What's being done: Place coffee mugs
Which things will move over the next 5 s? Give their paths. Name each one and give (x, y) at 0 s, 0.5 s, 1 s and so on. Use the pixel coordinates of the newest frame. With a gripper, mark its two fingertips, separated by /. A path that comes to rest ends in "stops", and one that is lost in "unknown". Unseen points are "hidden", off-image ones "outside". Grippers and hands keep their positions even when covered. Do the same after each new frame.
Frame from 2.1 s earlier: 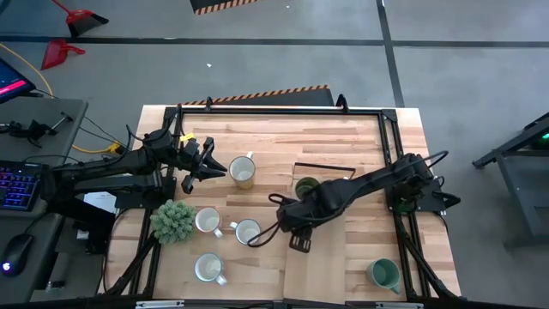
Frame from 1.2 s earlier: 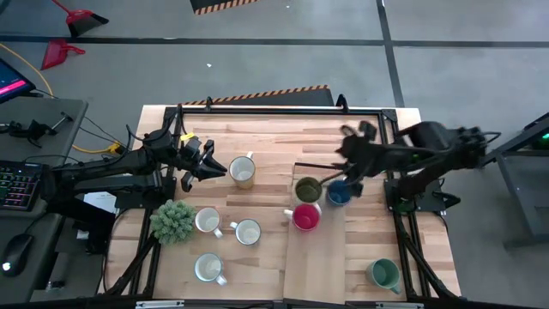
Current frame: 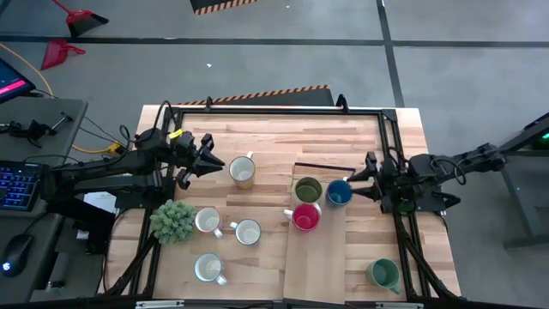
robot's left gripper: (226, 165)/(224, 167) (240, 140)/(239, 143) (240, 140)/(239, 148) (239, 147)/(238, 155) (239, 139)/(240, 145) (238, 128)/(241, 134) (239, 146)/(243, 154) (245, 165)/(249, 173) (244, 172)/(248, 180) (246, 176)/(250, 184) (247, 176)/(251, 184)
robot's right gripper: (350, 191)/(347, 182) (348, 190)/(346, 181) (359, 182)/(358, 173) (361, 188)/(358, 179) (366, 191)/(362, 182) (362, 186)/(358, 178) stops

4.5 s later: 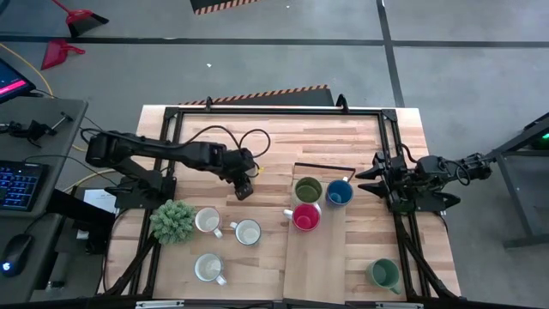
yellow mug with white interior: (243, 172) (243, 172) (243, 172) (245, 170) (256, 164) (275, 166) (290, 193) (304, 220) (310, 240) (310, 253) (309, 259)
robot's left gripper: (246, 176)/(250, 184) (247, 176)/(251, 184) (250, 177)/(254, 185) (255, 179)/(255, 179) (261, 171)/(261, 171) (273, 174)/(273, 175) (282, 204)/(282, 204) (295, 233)/(295, 233) (301, 253)/(301, 253) (295, 267)/(295, 267) (298, 269)/(298, 269)

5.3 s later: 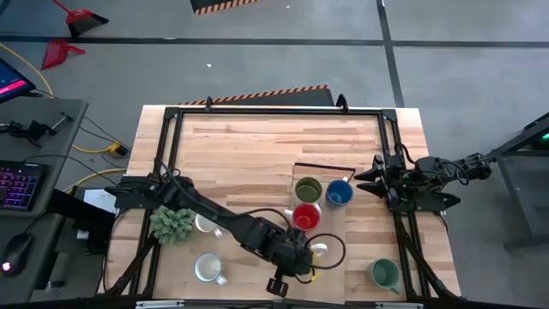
robot's left gripper: (299, 270)/(299, 270) (295, 267)/(295, 267) (292, 266)/(291, 266) (294, 266)/(294, 268) (298, 263)/(295, 270) (307, 264)/(302, 274) (302, 270)/(297, 280) (275, 226)/(272, 236) (243, 183)/(241, 190) (232, 159)/(231, 164) (235, 176)/(234, 180)
robot's right gripper: (356, 185)/(354, 179) (356, 186)/(354, 179) (356, 186)/(354, 179) (356, 186)/(354, 179) (356, 186)/(354, 180) (356, 187)/(354, 180) (356, 187)/(354, 181) (367, 189)/(362, 182) (368, 184)/(363, 177) (364, 170)/(362, 162) (366, 156)/(365, 149)

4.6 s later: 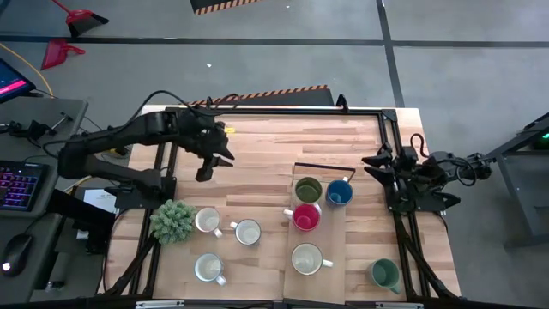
robot's left gripper: (234, 160)/(233, 165) (232, 179)/(231, 183) (220, 175)/(220, 179) (224, 174)/(224, 178) (226, 167)/(227, 171) (226, 165)/(227, 169) (226, 167)/(227, 172) (223, 167)/(224, 171) (223, 173)/(223, 178) stops
robot's right gripper: (364, 168)/(362, 160) (367, 154)/(366, 148) (367, 152)/(366, 146) (366, 153)/(365, 147) (366, 155)/(365, 149) (371, 174)/(367, 165) (351, 175)/(348, 166) (296, 181)/(297, 171) (261, 198)/(262, 188) (247, 218)/(248, 203) (247, 225)/(248, 213)

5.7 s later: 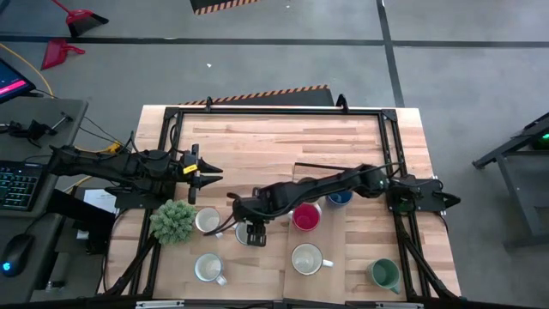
white mug with dark rim: (247, 232) (247, 232) (247, 232) (247, 231) (250, 227) (275, 217) (300, 207) (338, 203) (345, 217) (341, 221) (335, 219)
robot's right gripper: (250, 229)/(251, 218) (245, 228)/(247, 217) (246, 227)/(247, 218) (247, 224)/(247, 224) (250, 218)/(250, 218) (286, 202)/(286, 202) (307, 198)/(307, 198) (346, 198)/(346, 198) (348, 213)/(348, 213) (342, 213)/(342, 213) (335, 212)/(335, 212)

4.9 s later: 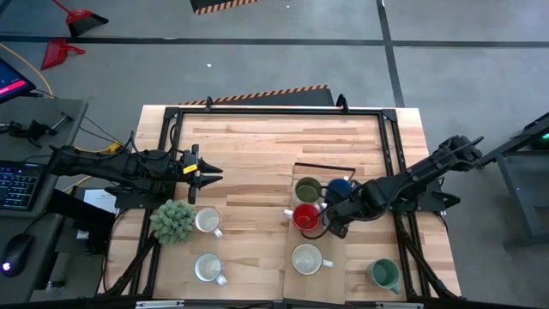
robot's right gripper: (335, 212)/(335, 212) (332, 215)/(333, 213) (333, 216)/(335, 211) (334, 220)/(338, 214) (335, 214)/(339, 208) (320, 219)/(323, 212) (298, 240)/(299, 232) (304, 252)/(305, 244) (303, 238)/(304, 229) (307, 242)/(309, 233) (307, 247)/(310, 239)

